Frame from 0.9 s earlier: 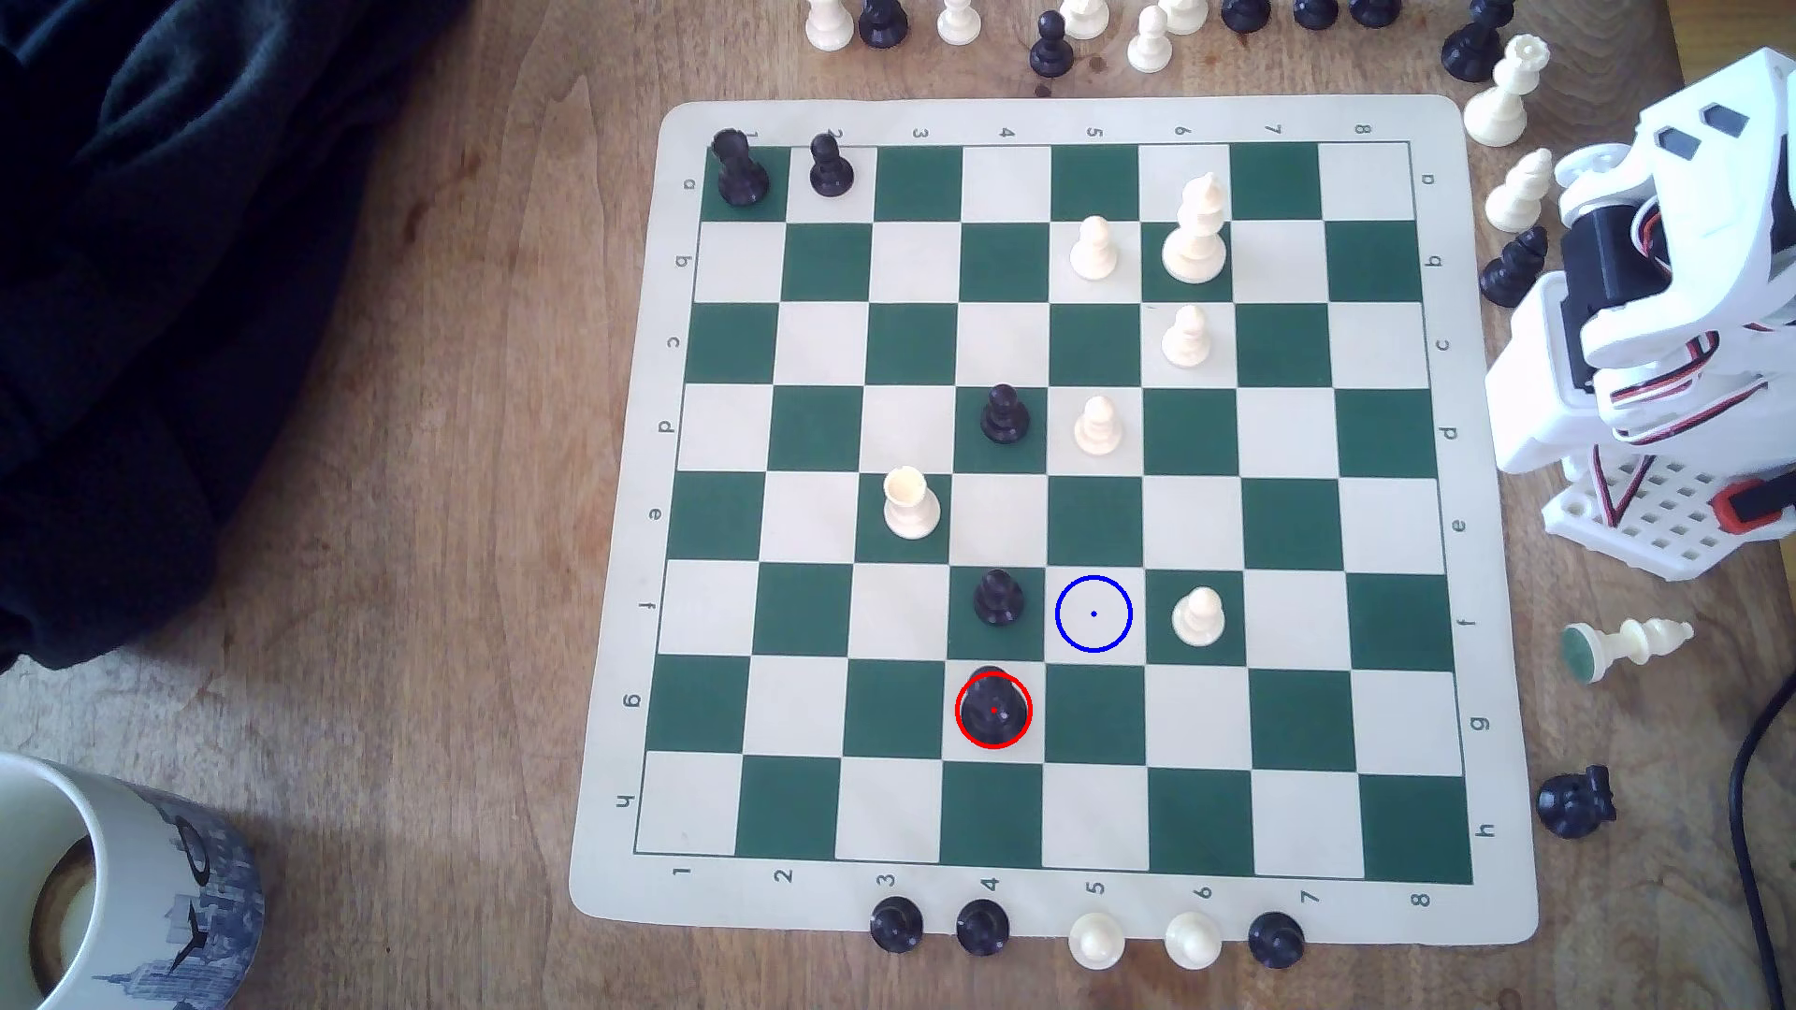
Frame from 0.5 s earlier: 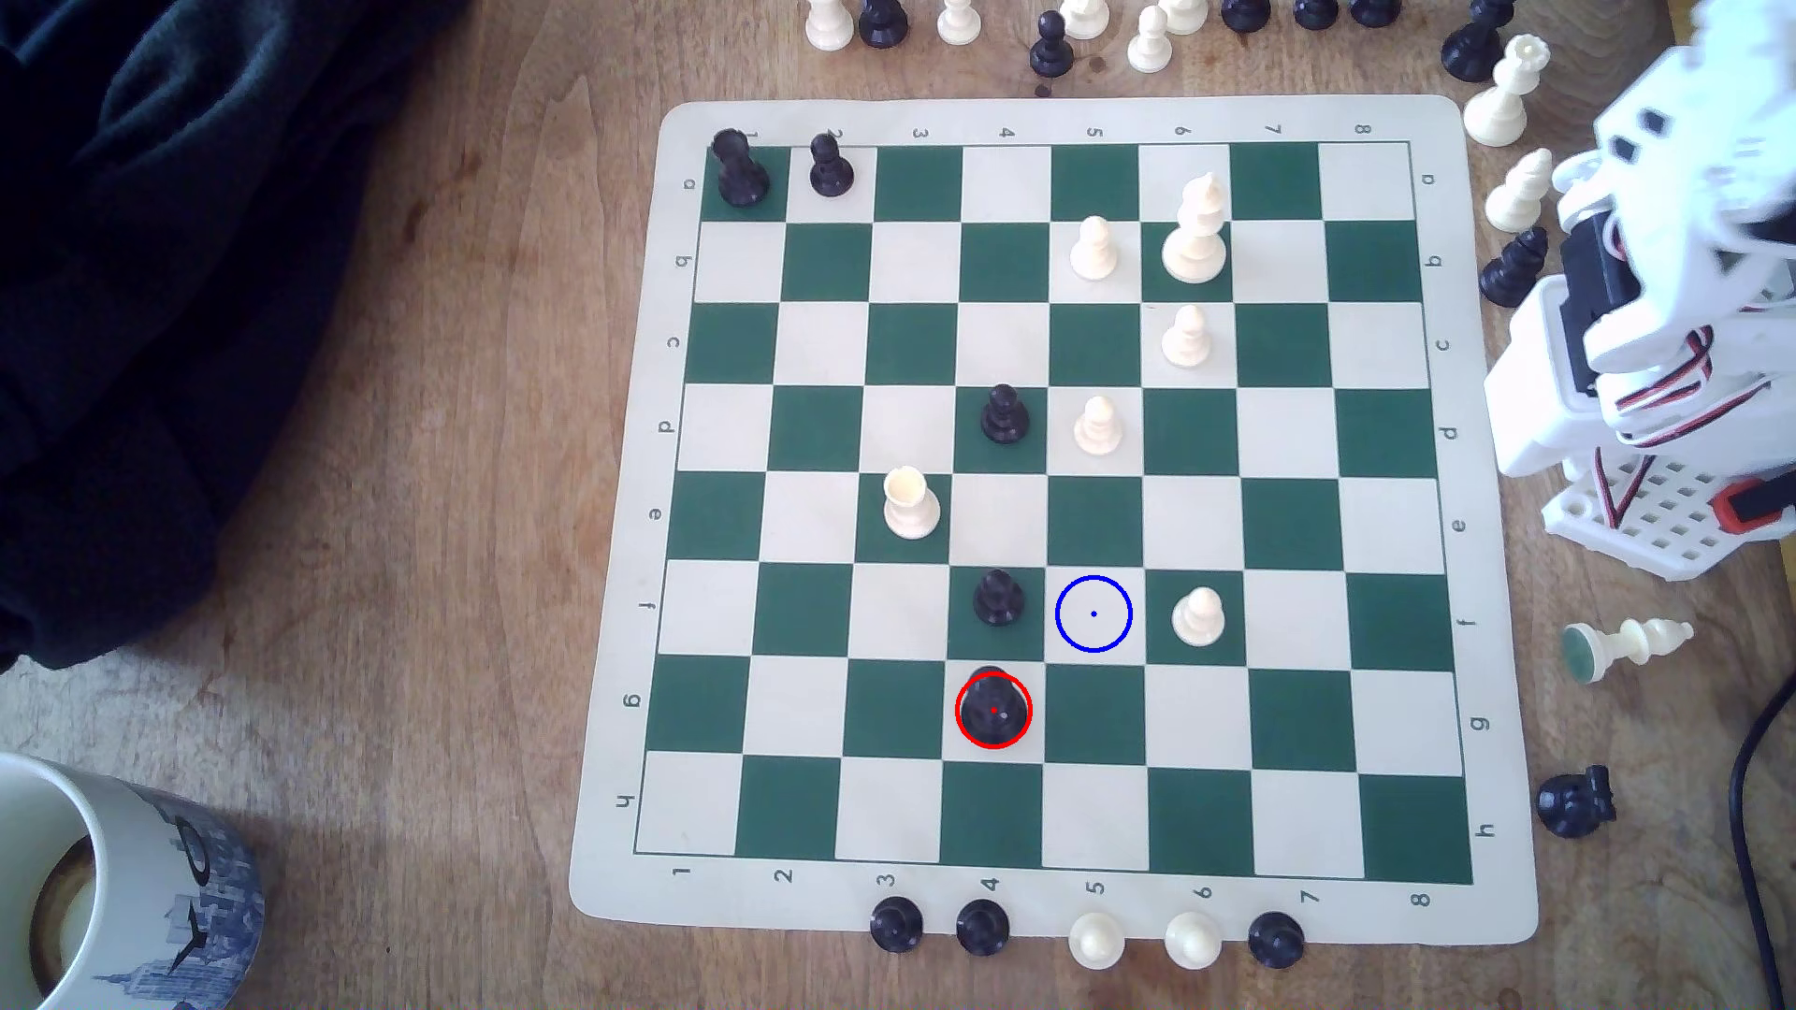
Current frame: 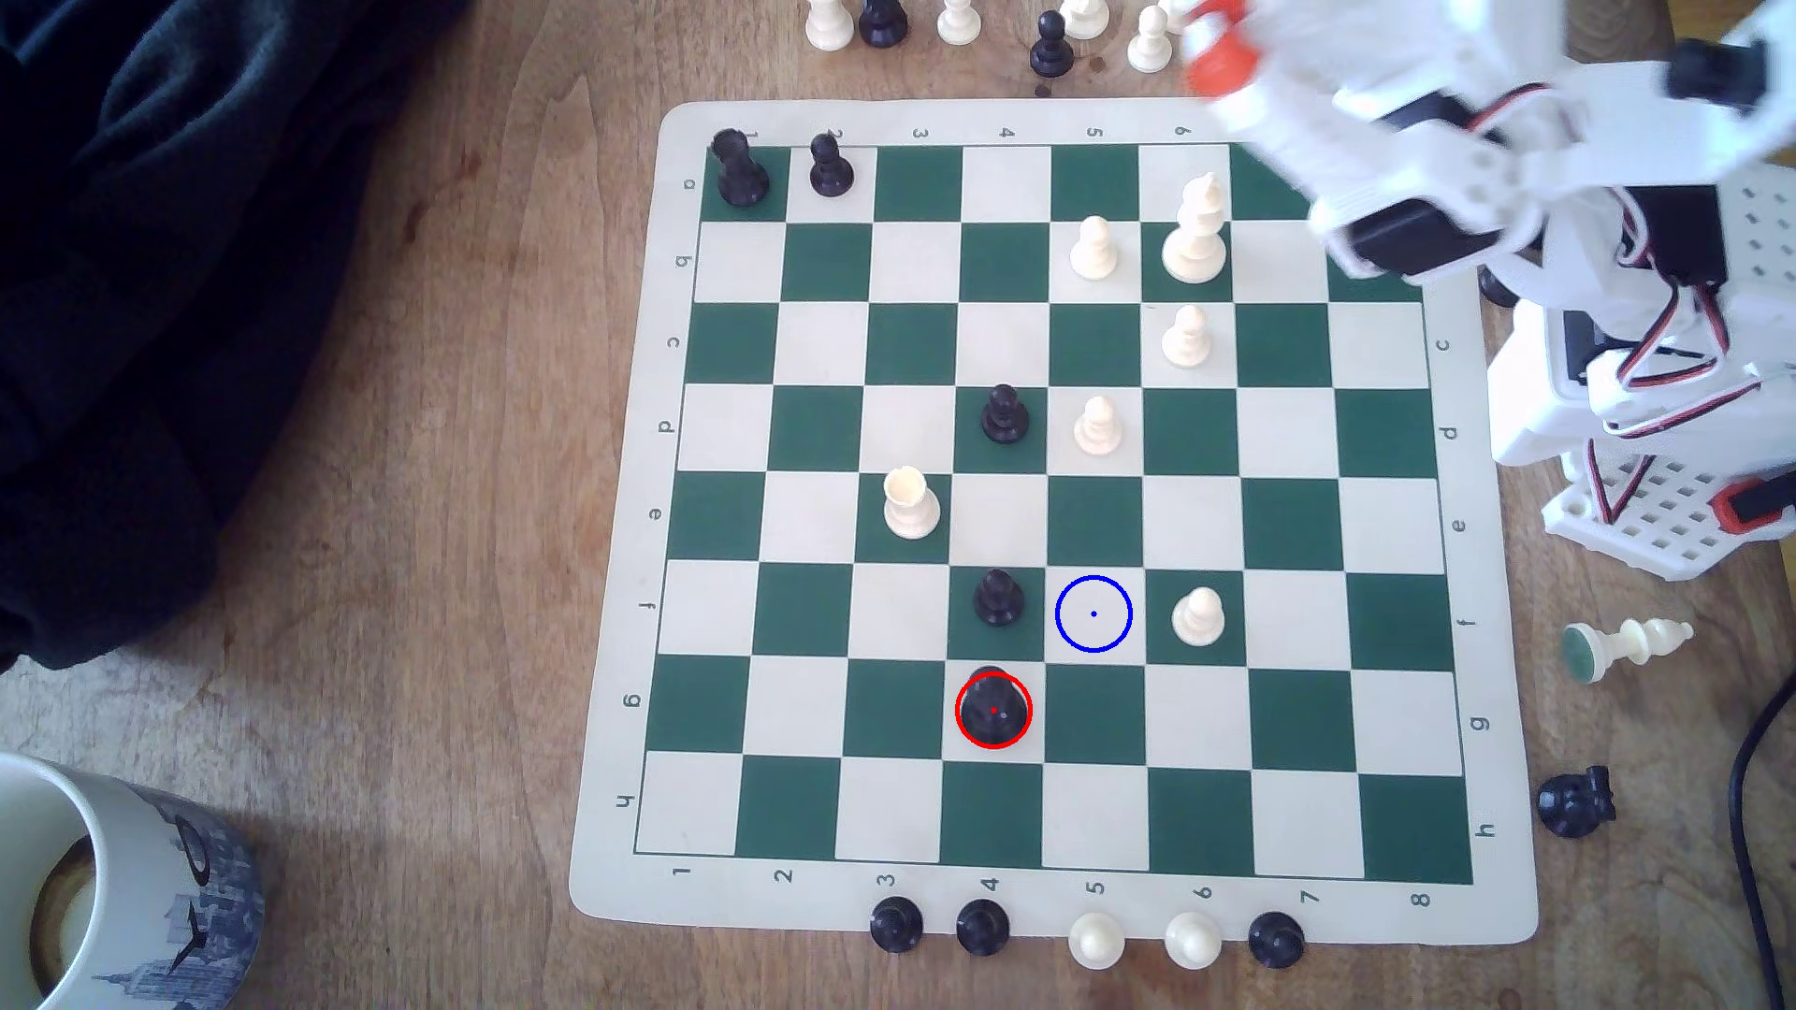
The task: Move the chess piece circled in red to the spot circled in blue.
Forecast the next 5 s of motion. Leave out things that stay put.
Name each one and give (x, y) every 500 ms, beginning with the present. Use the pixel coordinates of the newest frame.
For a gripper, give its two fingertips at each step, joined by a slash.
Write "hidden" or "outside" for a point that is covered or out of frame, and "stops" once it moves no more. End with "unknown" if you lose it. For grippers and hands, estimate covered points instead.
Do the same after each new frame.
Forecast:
black chess king: (993, 707) (993, 707) (993, 707) (993, 707) (993, 707) (993, 707) (990, 705) (983, 706) (993, 689) (1075, 642) (1093, 609)
gripper: (1166, 54)/(1164, 55) (1056, 364)/(1057, 364) (1038, 592)/(1070, 583) (1040, 672)/(1087, 651) (988, 699)/(1037, 677) (972, 712)/(1018, 692) (975, 721)/(1014, 703) (973, 722)/(996, 711) (980, 708)/(1003, 697) (1088, 641)/(1109, 632) (1065, 606)/(1087, 600)

